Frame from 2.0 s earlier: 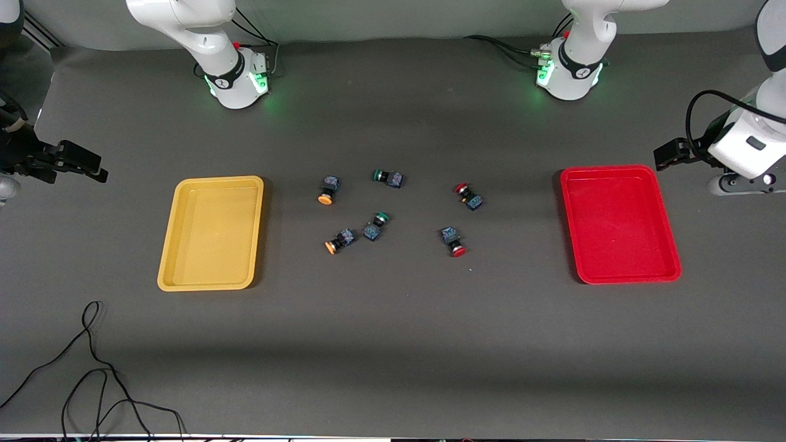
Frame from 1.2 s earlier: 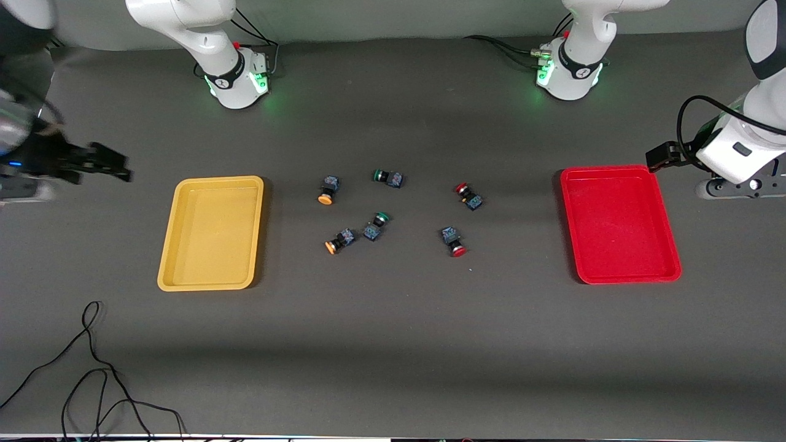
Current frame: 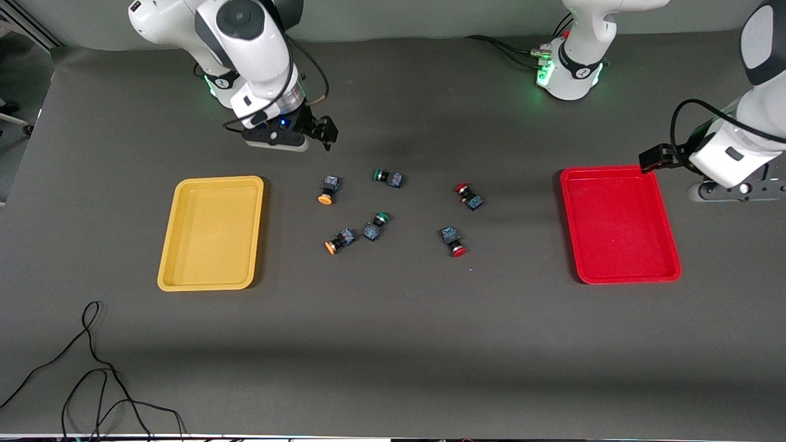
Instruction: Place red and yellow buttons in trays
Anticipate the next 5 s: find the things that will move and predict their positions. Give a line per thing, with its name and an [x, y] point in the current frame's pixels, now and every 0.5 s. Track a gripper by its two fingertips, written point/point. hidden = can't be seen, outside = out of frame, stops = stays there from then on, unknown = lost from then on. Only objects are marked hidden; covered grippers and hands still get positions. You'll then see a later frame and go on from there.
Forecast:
yellow push button: [329, 190] [329, 190] [329, 190] [329, 190] [274, 202] [195, 220] [187, 236] stops
red push button: [469, 195] [469, 195] [469, 195] [469, 195] [494, 196] [531, 198] [600, 195] [592, 193] [591, 193] hidden hidden
red push button: [453, 241] [453, 241] [453, 241] [453, 241] [453, 241] [453, 241] [453, 241] [453, 241] [453, 241] [459, 241] [472, 241]
robot's left gripper: [644, 169]/[693, 167] [576, 191]/[620, 188] [481, 197]/[516, 189] [456, 196]/[482, 187] [465, 195]/[478, 191] [527, 194]/[540, 190] [597, 190]/[609, 189] [593, 191]/[615, 189] [542, 213]/[580, 205] [449, 240]/[478, 224] [438, 242]/[460, 230]
robot's right gripper: [290, 143]/[326, 148] [304, 173]/[335, 177] [311, 187]/[339, 192] [320, 192]/[333, 195] [303, 190]/[317, 192] [189, 222]/[204, 220] [182, 240]/[195, 238] [172, 248]/[203, 242] [232, 238]/[267, 241] [319, 226]/[342, 247] [337, 230]/[358, 250]

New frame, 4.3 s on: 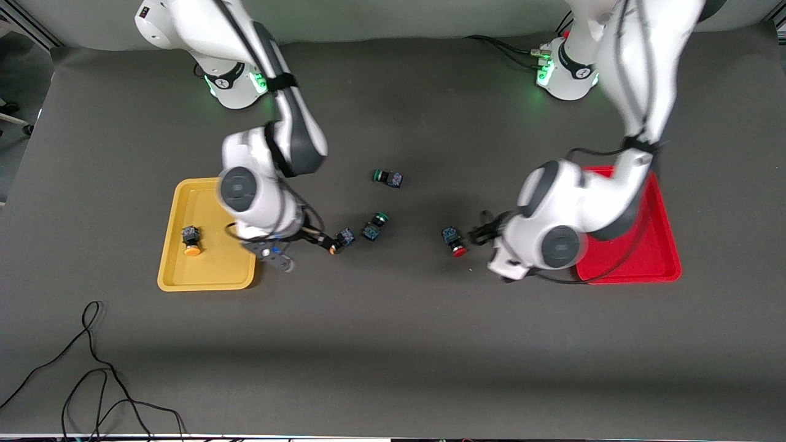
yellow push button: [340, 241] [339, 242] [338, 243] [327, 245] [259, 247] [219, 251] [232, 252] stops
red push button: [453, 241] [467, 241] [481, 241] [502, 241] [575, 235] [620, 229] [613, 231] stops
robot's left gripper: [475, 231]/[508, 217] [437, 242]/[464, 228] [445, 242]/[457, 235] [503, 240]/[517, 234] [609, 229]/[624, 227] [611, 225]/[625, 224] [616, 224]/[652, 221] [657, 201]/[704, 197] [670, 163]/[722, 159] [666, 161]/[717, 158] [670, 158]/[723, 156]
robot's right gripper: [298, 228]/[326, 244] [333, 227]/[354, 249] [339, 233]/[357, 250] [330, 233]/[341, 241] [255, 236]/[270, 239] [211, 247]/[224, 244] [224, 246]/[240, 244] [198, 249]/[230, 244] [163, 232]/[201, 228] [139, 222]/[183, 222] [103, 207]/[147, 207]

